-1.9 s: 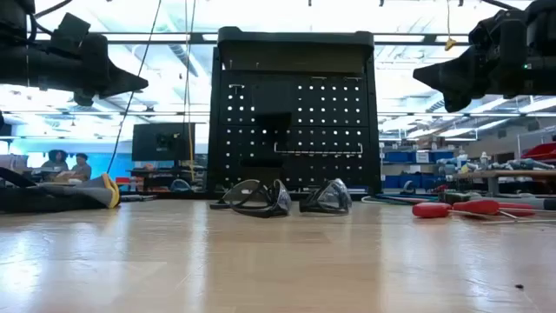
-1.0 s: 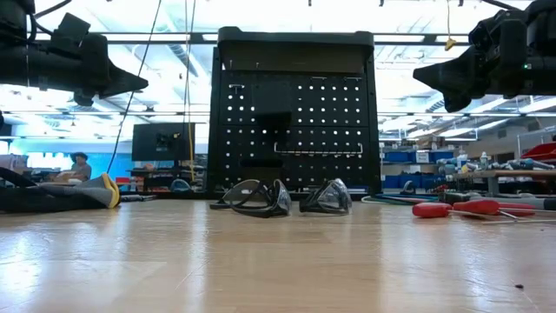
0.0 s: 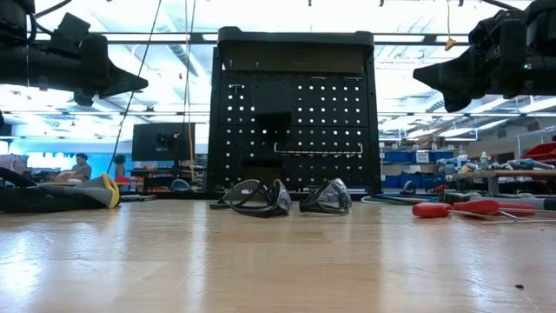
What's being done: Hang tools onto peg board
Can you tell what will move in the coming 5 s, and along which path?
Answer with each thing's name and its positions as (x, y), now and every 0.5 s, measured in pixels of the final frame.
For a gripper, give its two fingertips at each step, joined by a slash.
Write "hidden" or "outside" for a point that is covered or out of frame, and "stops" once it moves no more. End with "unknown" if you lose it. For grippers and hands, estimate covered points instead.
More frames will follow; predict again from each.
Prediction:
claw hammer with black grip: (508, 202) (508, 202) (508, 202) (508, 202) (508, 202) (508, 202) (508, 202) (506, 201) (453, 138) (361, 114) (354, 100)
robot's left gripper: (147, 83)/(148, 82) (146, 68)/(147, 67) (154, 68)/(154, 67) (170, 91)/(171, 83) (200, 45)/(199, 34) (218, 55)/(219, 45) (223, 70)/(224, 57) (223, 70)/(224, 56) (231, 84)/(234, 69) (273, 93)/(278, 76) (270, 110)/(279, 86)
robot's right gripper: (415, 69)/(414, 70) (416, 53)/(415, 55) (377, 58)/(376, 61) (401, 111)/(395, 120) (408, 103)/(407, 112) (497, 177)/(509, 178) (498, 211)/(511, 214) (476, 204)/(482, 205) (386, 119)/(388, 120) (324, 110)/(324, 104) (318, 104)/(317, 97)

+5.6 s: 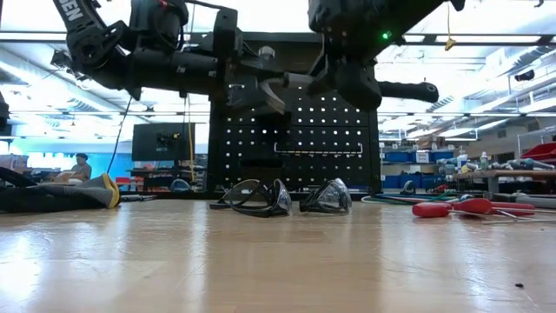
claw hammer with black grip: (346, 84) (347, 83) (347, 90) (289, 76) (253, 68) (250, 70) (248, 72) (250, 67) (253, 61) (255, 56) (250, 52)
robot's left gripper: (277, 96)/(284, 69) (281, 95)/(286, 73) (279, 81)/(280, 73) (217, 65)/(219, 58) (195, 54)/(197, 46) (195, 52)/(197, 44) (196, 50)/(198, 43) (168, 48)/(173, 36) (163, 46)/(169, 34) (164, 45)/(164, 30) (154, 43)/(153, 30)
robot's right gripper: (308, 83)/(308, 74) (309, 80)/(309, 72) (309, 79)/(310, 70) (347, 28)/(349, 25) (282, 64)/(288, 47) (278, 102)/(283, 86) (278, 99)/(281, 91) (290, 93)/(294, 85) (254, 83)/(265, 84) (220, 76)/(232, 81) (227, 62)/(239, 67)

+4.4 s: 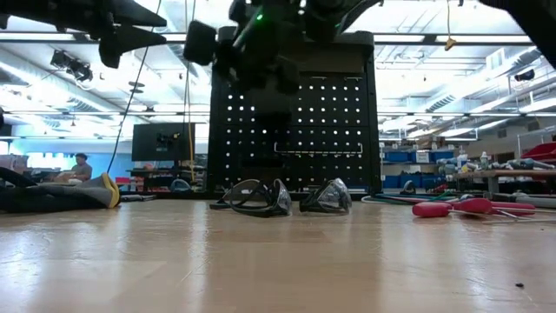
claw hammer with black grip: (255, 57) (251, 53) (247, 70) (242, 89) (239, 101) (239, 112) (240, 117) stops
robot's left gripper: (166, 41)/(166, 25) (154, 40)/(153, 26) (153, 44)/(152, 32) (154, 43)/(153, 31) (153, 44)/(153, 32) (153, 46)/(154, 34) (151, 54)/(151, 43) (148, 47)/(140, 30) (153, 62)/(138, 35) (155, 56)/(140, 26) (163, 62)/(150, 37)
robot's right gripper: (223, 75)/(235, 80) (223, 59)/(235, 65) (232, 76)/(242, 82) (233, 90)/(243, 96) (230, 102)/(241, 109) (220, 101)/(236, 111) (212, 72)/(236, 82) (326, 111)/(349, 112) (504, 174)/(523, 163) (538, 206)/(550, 196) (519, 210)/(528, 208)

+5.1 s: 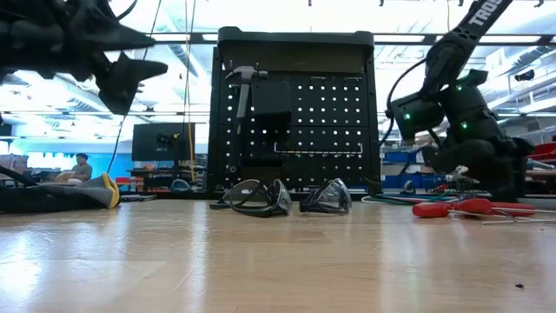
claw hammer with black grip: (532, 201) (513, 184) (382, 149) (344, 138) (329, 134) (314, 130) (291, 105) (274, 90) (274, 84) (279, 72) (281, 59)
robot's left gripper: (167, 70)/(156, 47) (180, 109)/(179, 91) (196, 129)/(198, 102) (218, 124)/(220, 94) (244, 114)/(250, 85) (245, 108)/(246, 99) (221, 83)/(221, 73) (204, 70)/(204, 60) (204, 65)/(204, 55) (206, 59)/(205, 47) (186, 41)/(180, 17)
robot's right gripper: (518, 210)/(525, 209) (437, 171)/(442, 170) (318, 122)/(321, 117) (272, 105)/(274, 98) (261, 102)/(263, 95) (261, 108)/(264, 99) (349, 62)/(353, 51) (324, 92)/(330, 80) (306, 98)/(314, 87) (301, 110)/(304, 105) (311, 81)/(317, 81)

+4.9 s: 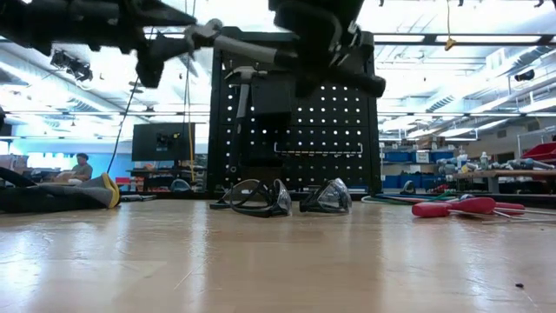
claw hammer with black grip: (283, 59) (271, 60) (255, 63) (230, 75) (228, 90) (230, 99) (232, 106) (234, 112) stops
robot's left gripper: (197, 41)/(192, 18) (163, 24)/(155, 0) (163, 29)/(156, 5) (163, 30)/(156, 6) (163, 31)/(156, 7) (163, 31)/(156, 7) (163, 30)/(156, 6) (162, 26)/(153, 0) (162, 25)/outside (165, 32)/(157, 8) (185, 61)/(181, 40)
robot's right gripper: (305, 87)/(310, 86) (256, 88)/(267, 91) (227, 78)/(235, 85) (205, 82)/(213, 89) (215, 103)/(223, 109) (214, 109)/(223, 117) (205, 106)/(223, 119) (201, 116)/(222, 126) (212, 86)/(236, 89) (261, 68)/(283, 73) (326, 171)/(362, 171)

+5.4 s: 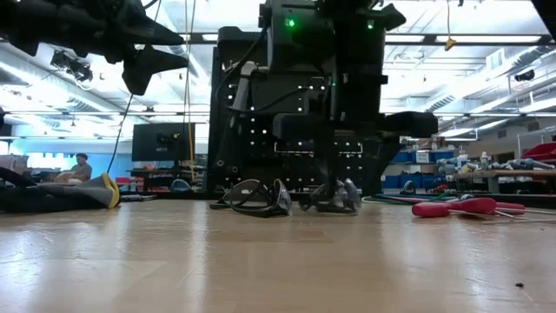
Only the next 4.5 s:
clear safety glasses with black frame: (331, 197) (302, 142) (272, 88) (243, 33) (225, 15) (224, 15) (235, 21) (288, 52) (341, 83) (368, 82)
clear safety glasses with black frame: (253, 198) (244, 199) (235, 199) (227, 199) stops
robot's left gripper: (187, 61)/(183, 41) (188, 58)/(183, 37) (188, 58)/(183, 37) (193, 41)/(181, 19) (199, 16)/outside outside outside (201, 46)/(188, 26) (201, 48)/(188, 29) (199, 64)/(185, 47)
robot's right gripper: (334, 192)/(368, 191) (348, 197)/(365, 196) (344, 161)/(348, 161) (254, 43)/(255, 43) (234, 20)/(235, 21) (232, 19)/(234, 20) (236, 29)/(238, 30) (289, 64)/(290, 65) (352, 87)/(353, 88) (392, 84)/(393, 85)

